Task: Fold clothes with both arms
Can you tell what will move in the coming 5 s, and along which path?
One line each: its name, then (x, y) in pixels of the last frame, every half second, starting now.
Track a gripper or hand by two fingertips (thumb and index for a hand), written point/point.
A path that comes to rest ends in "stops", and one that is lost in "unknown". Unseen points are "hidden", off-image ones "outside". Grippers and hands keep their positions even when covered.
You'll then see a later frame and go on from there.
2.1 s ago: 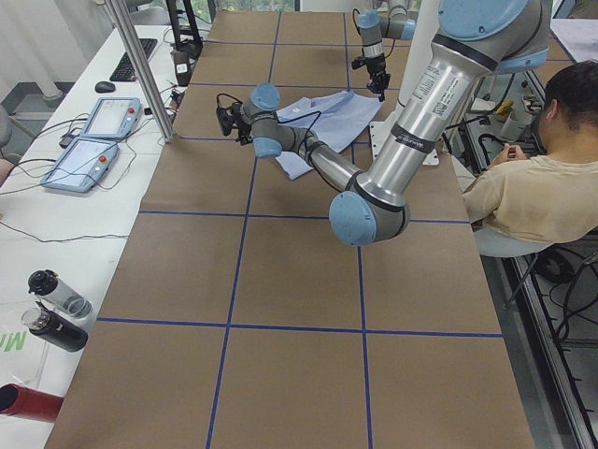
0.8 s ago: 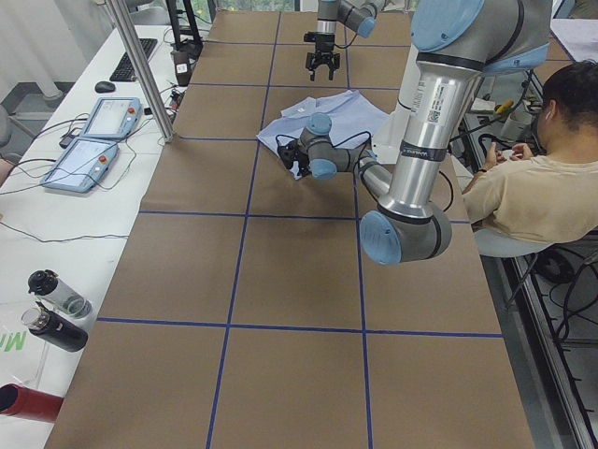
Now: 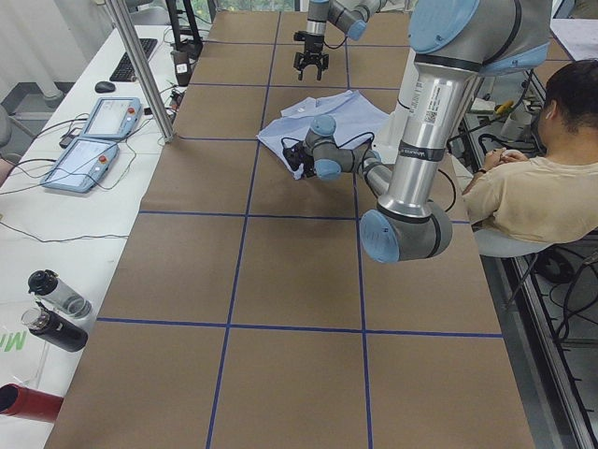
light blue shirt: (325, 127) (321, 129) (312, 132) (295, 137) (278, 141) stops
hand on the left: (506, 155)/(505, 149) (507, 155)/(505, 148) (508, 155)/(506, 148) (509, 157)/(509, 151) (510, 160)/(512, 155) (510, 157)/(510, 151) (510, 154)/(507, 146) (509, 150)/(505, 140) (508, 145)/(505, 134) (516, 140)/(514, 130) (522, 136)/(520, 126)
hand on the right: (506, 157)/(505, 152) (508, 157)/(507, 152) (509, 157)/(508, 151) (511, 156)/(512, 150) (513, 155)/(515, 148) (512, 153)/(512, 145) (510, 150)/(508, 142) (509, 147)/(504, 138) (507, 143)/(512, 129) (513, 131)/(513, 117) (518, 124)/(512, 111)
robot's left gripper: (303, 175)/(298, 166) (299, 172)/(299, 172) (268, 164)/(268, 164) (225, 155)/(225, 155) (209, 154)/(209, 148) (224, 163)/(222, 145) (232, 163)/(229, 144) (233, 162)/(229, 143) (233, 160)/(230, 141) stops
robot's right gripper: (301, 80)/(318, 80) (300, 84)/(317, 83) (299, 84)/(317, 83) (300, 84)/(317, 83) (297, 89)/(314, 89) (308, 112)/(323, 109) (329, 125)/(337, 115) (333, 128)/(338, 115) (335, 119)/(340, 105) (336, 116)/(341, 103) (321, 121)/(327, 108)

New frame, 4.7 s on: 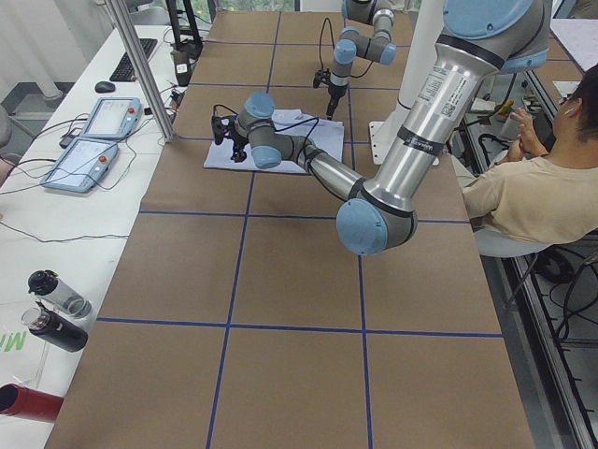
hand on the left: (521, 138)/(520, 129) (523, 135)/(520, 124) (524, 131)/(520, 119) (525, 127)/(520, 114) (514, 135)/(511, 126) (503, 139)/(499, 131) (492, 141)/(487, 134) (502, 146)/(500, 140) (510, 151)/(511, 144) (508, 153)/(507, 145) (505, 154)/(503, 145)
hand on the right: (517, 124)/(511, 112) (519, 124)/(513, 110) (520, 123)/(514, 109) (522, 123)/(516, 107) (515, 133)/(513, 122) (505, 139)/(502, 130) (494, 145)/(491, 136) (503, 147)/(500, 139) (511, 146)/(510, 137) (515, 133)/(518, 121) (519, 121)/(526, 105)
robot's right gripper: (330, 118)/(336, 105) (313, 123)/(319, 109) (303, 122)/(309, 108) (306, 110)/(312, 97) (309, 112)/(320, 102) (311, 117)/(327, 114) (322, 121)/(339, 120) (329, 124)/(346, 123) (331, 125)/(346, 124) (334, 126)/(342, 126) (338, 125)/(338, 125)

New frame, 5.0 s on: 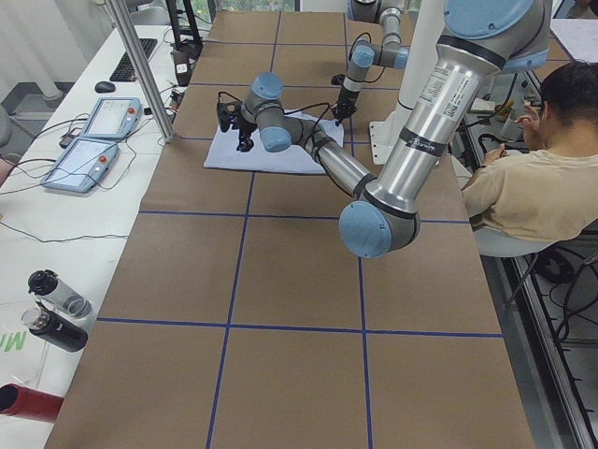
hand on the left: (505, 154)/(503, 145) (503, 156)/(500, 148) (503, 156)/(501, 150) (504, 156)/(504, 150) (507, 156)/(508, 150) (509, 155)/(513, 150) (510, 155)/(514, 150) (511, 156)/(514, 151) (512, 158)/(515, 153) (511, 157)/(515, 152) (494, 165)/(493, 159)
hand on the right: (519, 121)/(526, 105) (517, 123)/(523, 109) (513, 130)/(515, 118) (506, 140)/(505, 131) (507, 148)/(505, 141) (511, 154)/(510, 149) stops
robot's left gripper: (239, 149)/(235, 130) (262, 144)/(253, 126) (317, 154)/(306, 140) (347, 167)/(336, 155) (349, 169)/(339, 158) (349, 170)/(340, 160) (347, 170)/(340, 162) (343, 166)/(342, 165) (343, 146)/(343, 146) (338, 121)/(338, 121) (308, 116)/(308, 116)
robot's right gripper: (338, 125)/(338, 125) (339, 119)/(339, 119) (340, 117)/(340, 117) (340, 117)/(340, 117) (340, 117)/(340, 117) (340, 117)/(340, 117) (340, 117)/(340, 117) (340, 117)/(340, 117) (340, 112)/(340, 112) (330, 89)/(330, 89) (300, 85)/(300, 85)

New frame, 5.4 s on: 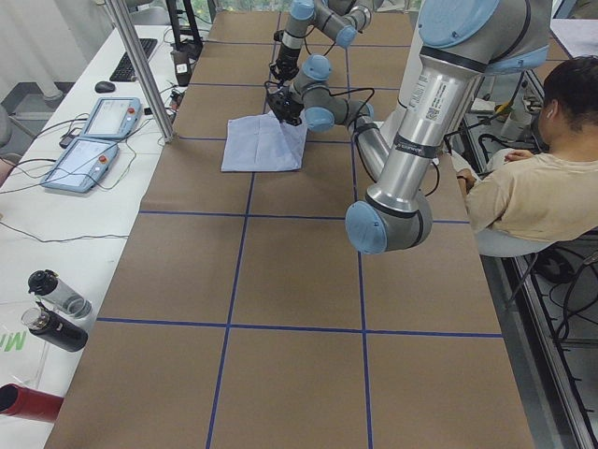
light blue shirt: (267, 139) (263, 139) (258, 138) (254, 138) stops
hand on the left: (470, 178)/(464, 171) (486, 169)/(484, 163) (502, 160)/(504, 155) (511, 156)/(515, 151) (512, 158)/(516, 153) (513, 159)/(518, 155) (514, 160)/(519, 155) outside outside outside (512, 160)/(517, 153)
robot's left gripper: (282, 121)/(281, 120) (252, 130)/(252, 130) (238, 138)/(238, 137) (227, 148)/(226, 148) (214, 158)/(208, 144) (220, 159)/(213, 138) (242, 172)/(244, 149) (241, 212)/(254, 190) (240, 254)/(259, 232) (242, 274)/(264, 252) (251, 281)/(272, 258)
robot's right gripper: (280, 87)/(280, 87) (260, 95)/(260, 95) (251, 101)/(251, 101) (238, 107)/(238, 107) (218, 96)/(230, 96) (217, 89)/(236, 88) (241, 70)/(256, 66) (269, 43)/(279, 37) (295, 27)/(298, 19) (303, 20)/(303, 13) (305, 17)/(304, 10)

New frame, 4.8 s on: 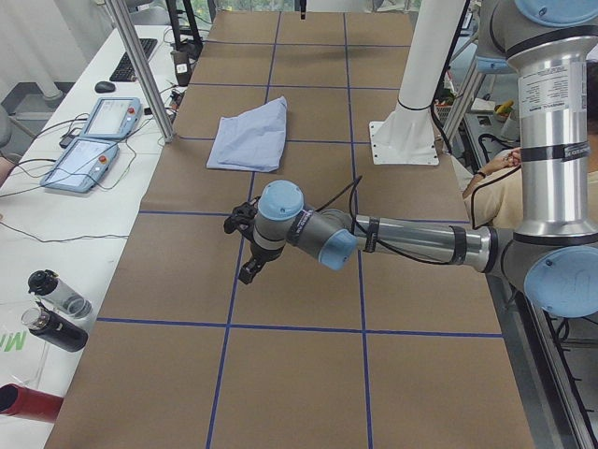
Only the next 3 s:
hand on the left: (512, 160)/(517, 152) (512, 161)/(519, 154) (513, 162)/(521, 156) (508, 161)/(514, 154) (503, 161)/(504, 152) (504, 156)/(502, 141) (502, 157)/(500, 145)
hand on the right: (515, 158)/(518, 151) (514, 158)/(515, 151) (512, 158)/(512, 151) (509, 160)/(508, 153) (505, 162)/(504, 154) (507, 161)/(506, 154) outside
robot's left gripper: (249, 279)/(269, 256) (252, 281)/(272, 257) (252, 284)/(268, 257) (249, 301)/(264, 272) (248, 300)/(264, 271) stops

